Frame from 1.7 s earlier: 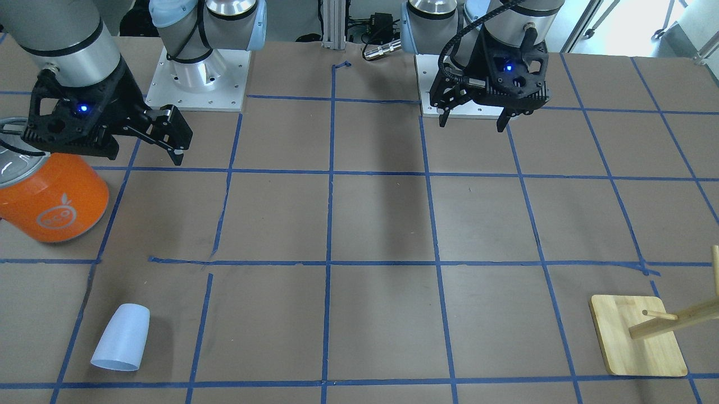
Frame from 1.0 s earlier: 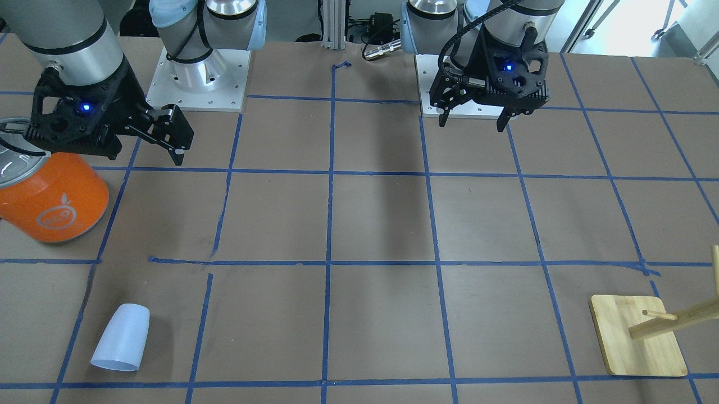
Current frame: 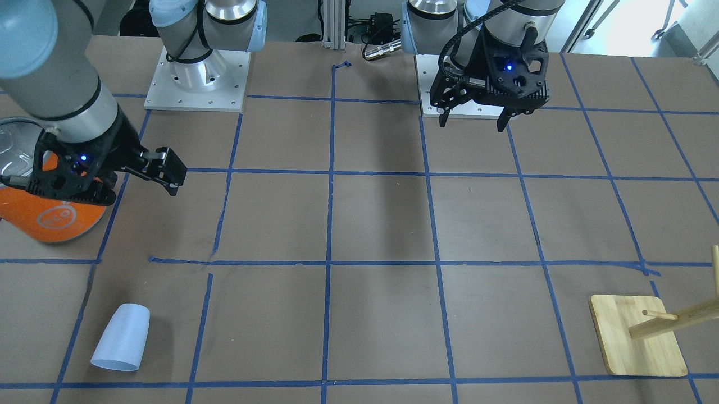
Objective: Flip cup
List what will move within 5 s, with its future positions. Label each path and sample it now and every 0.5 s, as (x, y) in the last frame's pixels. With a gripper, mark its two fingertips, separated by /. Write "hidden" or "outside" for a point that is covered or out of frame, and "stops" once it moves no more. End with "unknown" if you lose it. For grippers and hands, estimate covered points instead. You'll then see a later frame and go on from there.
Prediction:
pale blue cup: (121, 338) (121, 338) (121, 338) (121, 338) (121, 338) (121, 338) (121, 338) (121, 338) (121, 338) (131, 340) (163, 343)
robot's right gripper: (172, 191)/(116, 184) (152, 247)/(101, 235) (150, 297)/(101, 286) (152, 313)/(105, 304) (154, 314)/(106, 307) (151, 316)/(103, 310) (140, 323)/(92, 316) (139, 325)/(91, 317) (141, 333)/(93, 325) (145, 349)/(104, 343) (162, 352)/(122, 348)

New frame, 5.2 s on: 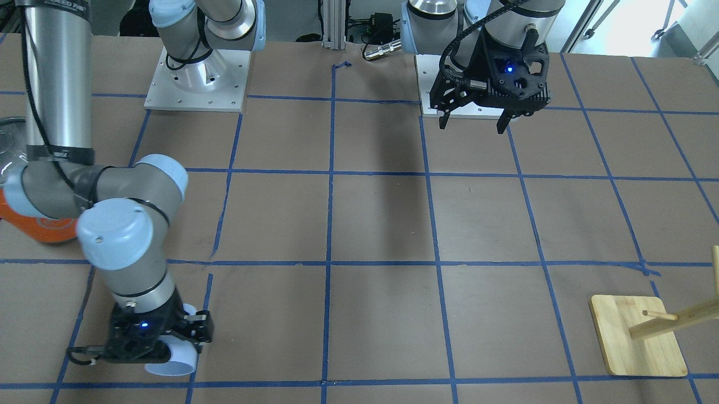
pale blue cup: (175, 345) (285, 328) (322, 316) (359, 304) (370, 294) (368, 289) stops
robot's right gripper: (197, 348)/(155, 348) (308, 314)/(272, 334) (371, 289)/(360, 319) (377, 289)/(382, 317) (372, 282)/(378, 310) (372, 277)/(378, 305) (371, 272)/(377, 301) (359, 252)/(364, 289) (281, 267)/(260, 309) (199, 290)/(143, 305) (192, 278)/(141, 271)

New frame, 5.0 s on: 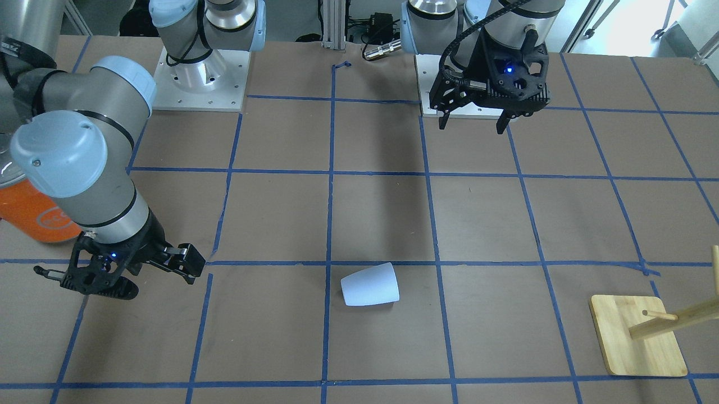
robot's left gripper: (494, 129)/(442, 126) (494, 129)/(441, 126) (494, 129)/(441, 126) (494, 129)/(441, 126) (494, 130)/(441, 126) (490, 142)/(438, 138) (470, 212)/(423, 207) (435, 252)/(395, 247) (410, 262)/(378, 257) (396, 271)/(371, 263) (375, 273)/(360, 267)
robot's right gripper: (192, 276)/(141, 268) (187, 221)/(135, 211) (178, 161)/(123, 150) (184, 147)/(129, 137) (184, 143)/(129, 133) (183, 145)/(128, 134) (182, 146)/(127, 135) (182, 146)/(127, 135) (183, 148)/(128, 137) (185, 156)/(131, 145) (186, 156)/(132, 145)

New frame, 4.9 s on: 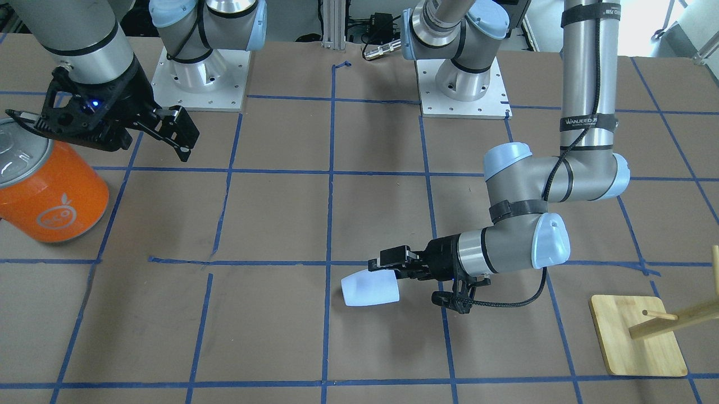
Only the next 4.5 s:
pale blue cup: (371, 286) (413, 297) (456, 308) (499, 319) (515, 319) stops
robot's left gripper: (383, 274)/(363, 266) (362, 272)/(361, 271) (402, 292)/(400, 292) (487, 299)/(485, 299) (510, 301)/(508, 301) (511, 298)/(504, 298) (534, 293)/(489, 290) (543, 231)/(489, 225) (532, 159)/(476, 153) (528, 153)/(473, 151)

